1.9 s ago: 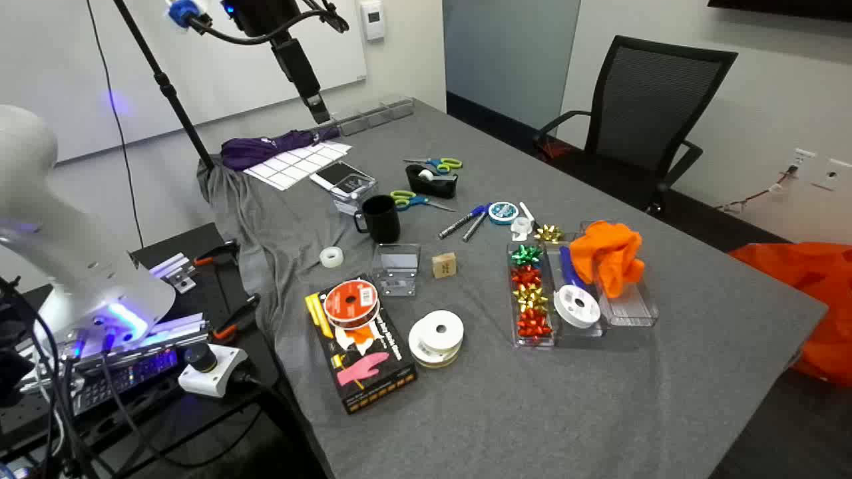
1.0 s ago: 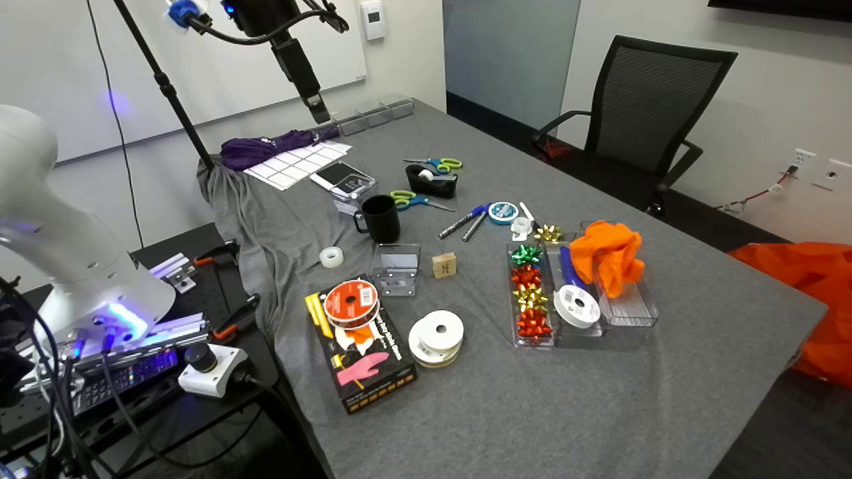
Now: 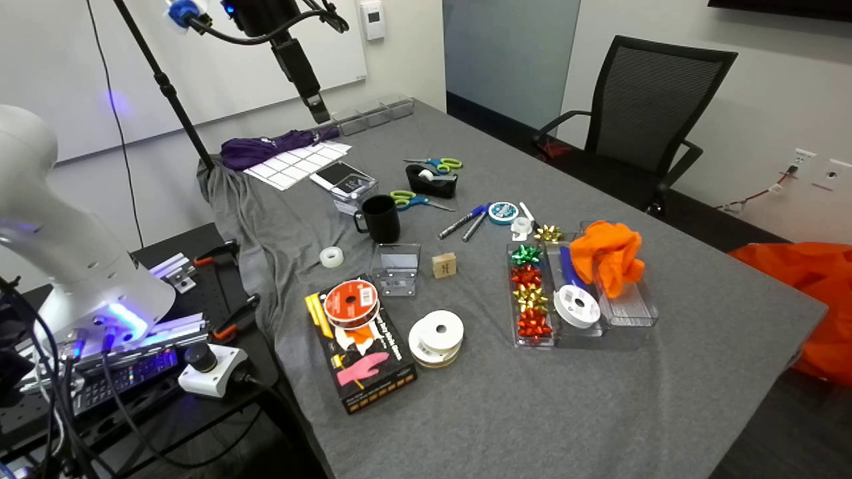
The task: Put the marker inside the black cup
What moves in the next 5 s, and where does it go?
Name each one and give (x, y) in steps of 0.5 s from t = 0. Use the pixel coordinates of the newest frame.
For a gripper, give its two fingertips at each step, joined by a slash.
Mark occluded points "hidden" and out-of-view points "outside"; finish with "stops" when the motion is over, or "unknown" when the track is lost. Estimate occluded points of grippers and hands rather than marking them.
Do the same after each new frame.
gripper: (325, 117)/(312, 103) (325, 117)/(312, 103) (320, 119)/(315, 102) (313, 135)/(329, 117) (326, 143)/(353, 126) (340, 154)/(371, 140) (335, 157)/(368, 147) (334, 156)/(368, 148) (334, 161)/(366, 155) (338, 178)/(370, 175) (347, 189)/(367, 187)

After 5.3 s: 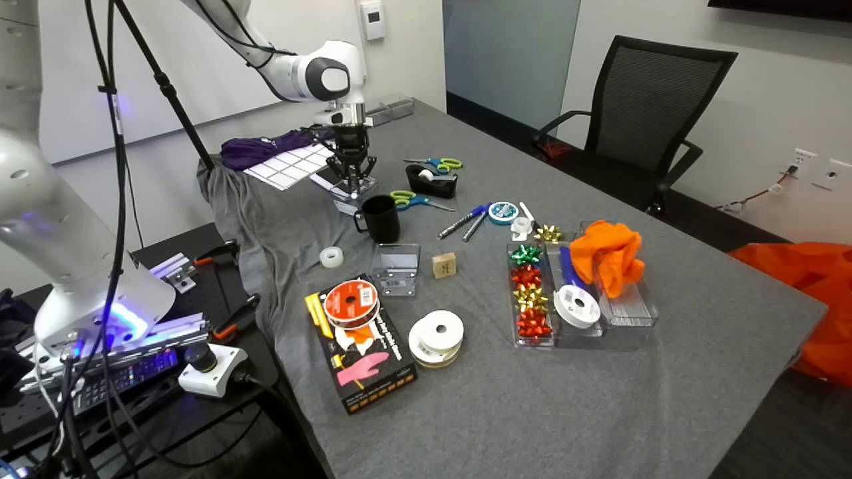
white marker: (354, 192) (355, 195) (353, 189) (349, 180) (341, 153) (351, 154) (354, 158) (355, 159) (355, 162) (360, 172) (365, 181)
gripper: (352, 192)/(360, 192) (349, 199)/(365, 198) (354, 203)/(360, 202) (349, 186)/(355, 186) (339, 159)/(345, 159) (349, 159)/(356, 160) (354, 163)/(361, 163) (353, 165)/(359, 166) (353, 164)/(360, 166) (353, 170)/(359, 172) (362, 186)/(367, 188)

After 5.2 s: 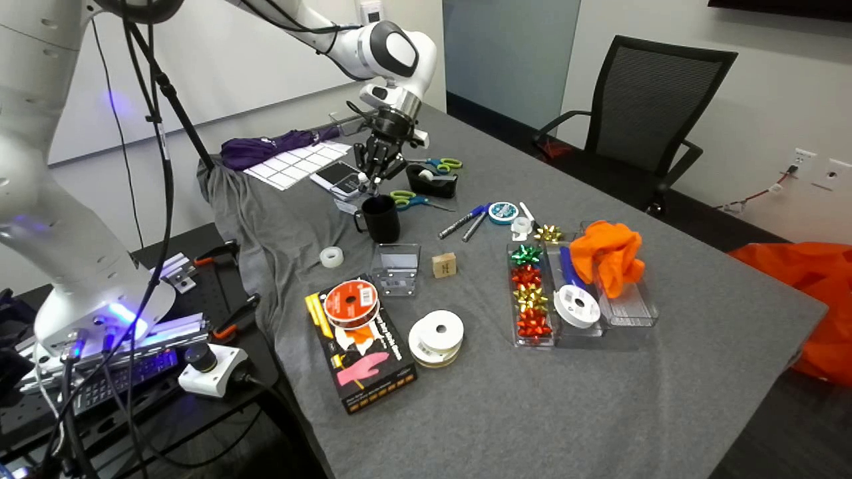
white marker: (367, 185) (373, 201) (372, 210) stops
gripper: (365, 192)/(370, 194) (369, 204)/(374, 206) (363, 204)/(384, 209) (367, 186)/(399, 193) (384, 162)/(417, 164) (369, 172)/(404, 173) (346, 176)/(384, 175) (347, 182)/(382, 176) (350, 182)/(382, 174) (355, 195)/(377, 179) (344, 212)/(355, 192)

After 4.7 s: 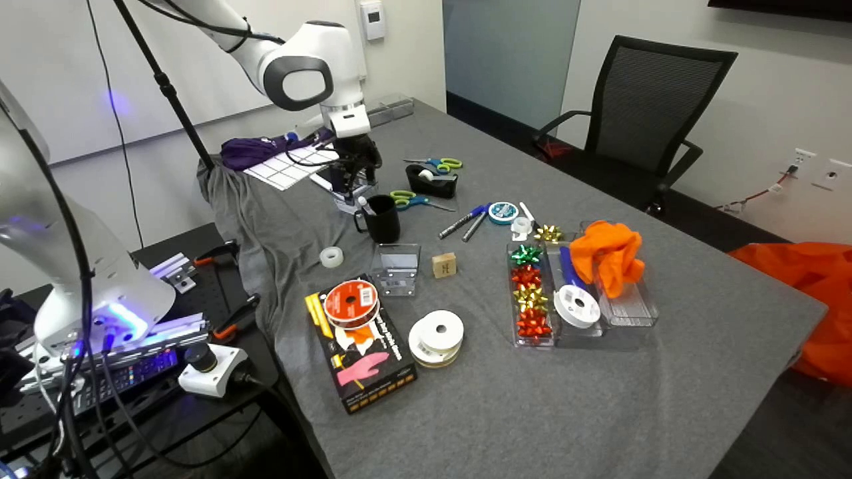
gripper: (353, 202)/(372, 184) (342, 217)/(348, 196) (349, 224)/(346, 206) (359, 236)/(354, 215) (356, 235)/(351, 212) (362, 249)/(361, 225) (361, 248)/(362, 224) (359, 249)/(358, 228) (362, 244)/(360, 225) (362, 242)/(359, 221) (366, 238)/(362, 217)

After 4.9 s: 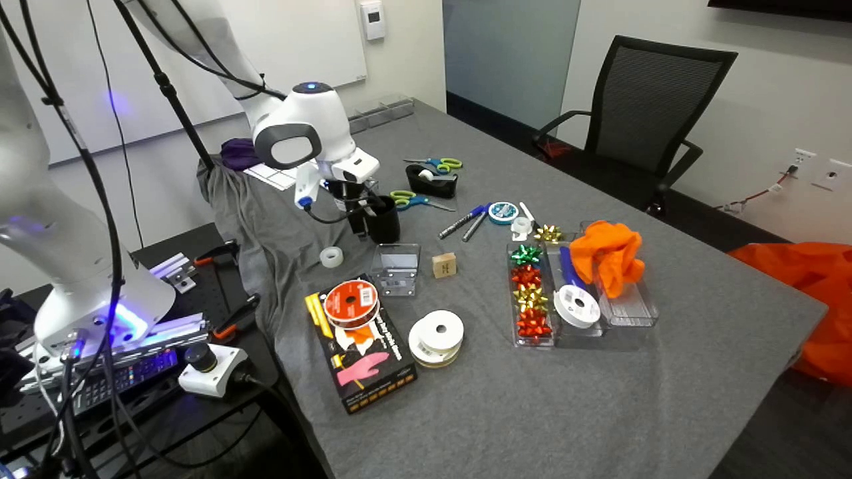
white marker: (371, 213) (374, 214) (377, 214) (380, 212) (393, 206) (410, 201) (428, 199) (445, 196) (459, 194) (463, 202) (474, 224)
black cup: (379, 220) (379, 220) (381, 220) (386, 217) (397, 212) (414, 207) (430, 204) (445, 202) (457, 201) (462, 208) (474, 229)
gripper: (365, 238)/(361, 217) (366, 244)/(361, 224) (368, 238)/(366, 228) (371, 235)/(370, 230) (383, 230)/(382, 225) (399, 223)/(399, 219) (416, 214)/(416, 209) (426, 209)/(427, 204) (435, 211)/(437, 207) (439, 216)/(441, 212) (451, 238)/(453, 233)

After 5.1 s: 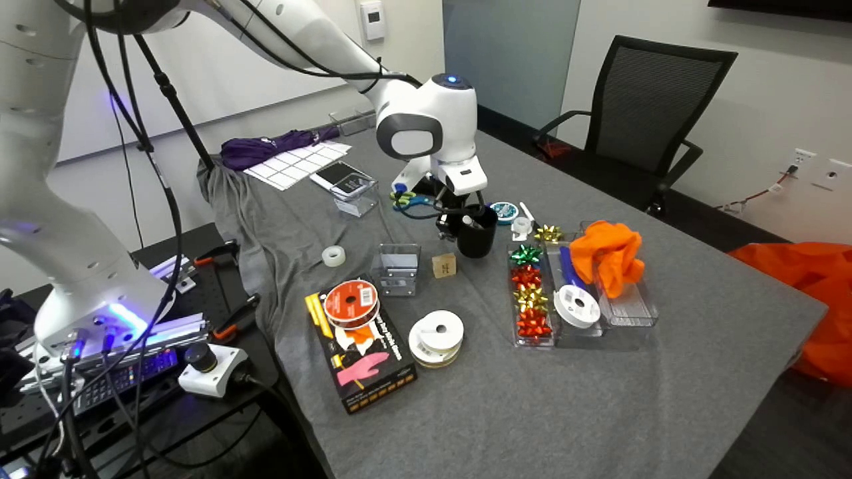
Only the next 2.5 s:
black cup: (475, 232) (484, 242) stops
gripper: (452, 240)/(454, 235) (464, 250)/(467, 245) (467, 252)/(477, 235) (463, 253)/(476, 230) (455, 249)/(464, 225) (455, 233)/(463, 210)

